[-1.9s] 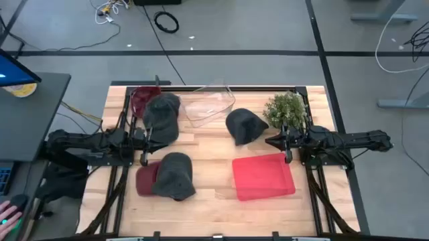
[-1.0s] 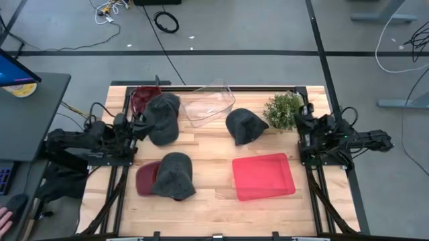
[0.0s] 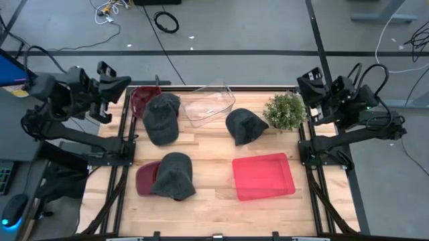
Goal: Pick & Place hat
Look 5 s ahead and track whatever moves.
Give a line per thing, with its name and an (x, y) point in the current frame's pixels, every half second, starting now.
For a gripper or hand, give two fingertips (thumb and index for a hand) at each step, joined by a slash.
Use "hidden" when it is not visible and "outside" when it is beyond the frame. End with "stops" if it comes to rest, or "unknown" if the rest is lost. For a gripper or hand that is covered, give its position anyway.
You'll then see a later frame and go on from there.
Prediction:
black baseball cap: (245, 126) (245, 126) (245, 126) (245, 126) (245, 126) (245, 126) (245, 126) (247, 127) (241, 129) (228, 123) (225, 124)
robot's left gripper: (135, 80)/(135, 80) (147, 89)/(147, 89) (149, 92)/(149, 92) (149, 93)/(149, 93) (150, 94)/(150, 94) (153, 95)/(153, 95) (154, 96)/(154, 96) (154, 96)/(154, 96) (156, 97)/(156, 97) (157, 96)/(157, 97) (157, 95)/(158, 101)
robot's right gripper: (297, 80)/(297, 79) (255, 94)/(256, 93) (247, 123)/(249, 118) (241, 134)/(251, 123) (240, 141)/(253, 130) (242, 144)/(253, 135) (244, 145)/(252, 139) (249, 143)/(250, 143) (248, 141)/(248, 140) (235, 132)/(234, 132) (236, 131)/(236, 131)

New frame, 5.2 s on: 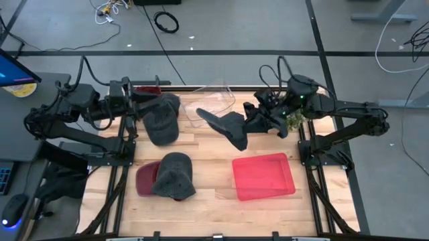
black baseball cap: (227, 128) (221, 131) (221, 132) (221, 128) (220, 130) (219, 134) (219, 136) (216, 118) (209, 95) (207, 92) (209, 91)
robot's left gripper: (160, 96)/(161, 104) (171, 99)/(172, 109) (174, 102)/(175, 111) (182, 106)/(182, 116) (197, 101)/(197, 111) (201, 120)/(198, 129) (200, 125)/(200, 126) (193, 106)/(193, 107) (184, 94)/(184, 95) (182, 91)/(182, 92) (185, 89)/(185, 90)
robot's right gripper: (240, 132)/(240, 132) (238, 134)/(237, 133) (237, 135)/(237, 135) (239, 131)/(238, 130) (241, 134)/(240, 134) (239, 133)/(238, 133) (236, 129)/(234, 128) (243, 128)/(232, 122) (237, 110)/(231, 104) (233, 108)/(237, 104) (236, 101)/(242, 99)

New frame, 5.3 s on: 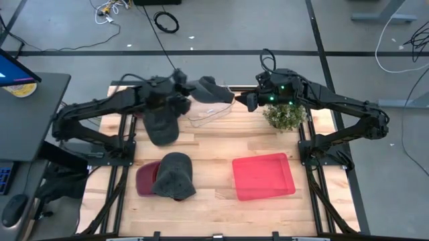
black baseball cap: (210, 91) (211, 95) (213, 99) (214, 102) (214, 103) (215, 91) (216, 89) (209, 100) (207, 106) stops
robot's left gripper: (195, 88)/(195, 88) (200, 91)/(200, 91) (207, 97)/(207, 98) (209, 101)/(209, 101) (208, 102)/(207, 102) (213, 89)/(213, 90) (203, 75)/(203, 76) (194, 90)/(194, 90) (198, 95)/(199, 96) (201, 94)/(201, 95) (200, 85)/(201, 94)

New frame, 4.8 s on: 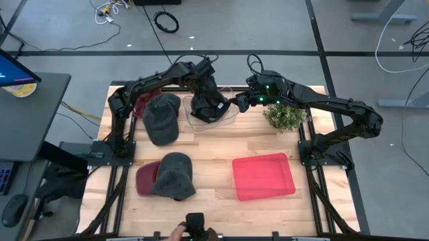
hand on the left: (187, 238)/(184, 226) (179, 231)/(174, 224) outside outside outside outside outside outside outside outside outside
robot's left gripper: (203, 90)/(203, 95) (197, 78)/(198, 92) (182, 73)/(188, 87) (172, 105)/(175, 118) (172, 130)/(174, 144) (168, 138)/(171, 152) (173, 140)/(172, 152) (174, 146)/(172, 155) (176, 150)/(173, 159) (175, 153)/(173, 159) (175, 156)/(175, 156)
robot's right gripper: (230, 100)/(236, 97) (230, 101)/(235, 97) (230, 101)/(235, 97) (229, 104)/(235, 99) (229, 109)/(234, 104) (229, 111)/(233, 106) (228, 116)/(232, 110) stops

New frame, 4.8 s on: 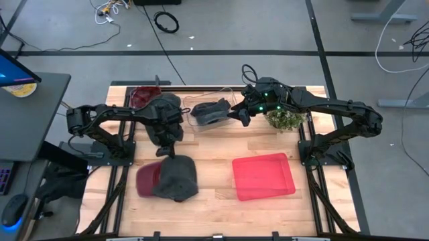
dark grey baseball cap: (177, 178) (182, 170) (191, 141) (200, 107) (207, 77) (202, 66) (200, 58) (206, 60) (212, 63) (217, 73) (249, 85)
robot's left gripper: (174, 157)/(174, 157) (177, 150)/(177, 150) (178, 134)/(178, 134) (180, 89)/(180, 89) (182, 72)/(182, 72) (174, 64)/(174, 64) (168, 60)/(168, 60) (176, 60)/(176, 60) (182, 60)/(182, 60) (190, 64)/(190, 68) (189, 68)/(189, 82)
robot's right gripper: (227, 116)/(231, 110) (227, 116)/(231, 110) (227, 116)/(231, 110) (229, 116)/(232, 110) (223, 103)/(225, 98) (230, 88)/(232, 84) (228, 77)/(227, 73) (225, 74)/(220, 70) (230, 76)/(224, 73) (235, 77)/(235, 77) (257, 70)/(257, 70)

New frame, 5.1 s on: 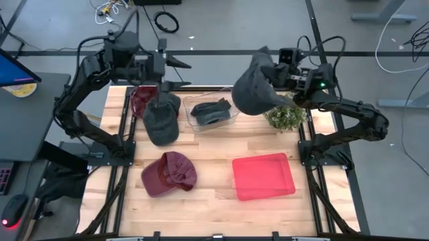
dark grey baseball cap: (257, 87) (262, 79) (266, 72) (268, 67) (265, 69) (258, 68) (248, 62) (223, 39) (204, 37) (199, 46) (200, 60)
robot's left gripper: (191, 69)/(191, 84) (209, 67)/(209, 82) (226, 63)/(225, 76) (240, 63)/(239, 75) (241, 61)/(242, 71) (238, 64)/(238, 65) (224, 57)/(224, 58) (197, 48)/(197, 48) (177, 50)/(177, 50) (175, 55)/(176, 55) (183, 67)/(183, 67)
robot's right gripper: (261, 67)/(261, 67) (273, 49)/(273, 49) (280, 42)/(280, 42) (285, 39)/(285, 39) (278, 42)/(278, 42) (273, 46)/(272, 46) (277, 51)/(257, 50) (273, 49)/(254, 48) (251, 59)/(244, 59) (238, 92)/(238, 92) (237, 101)/(237, 100)

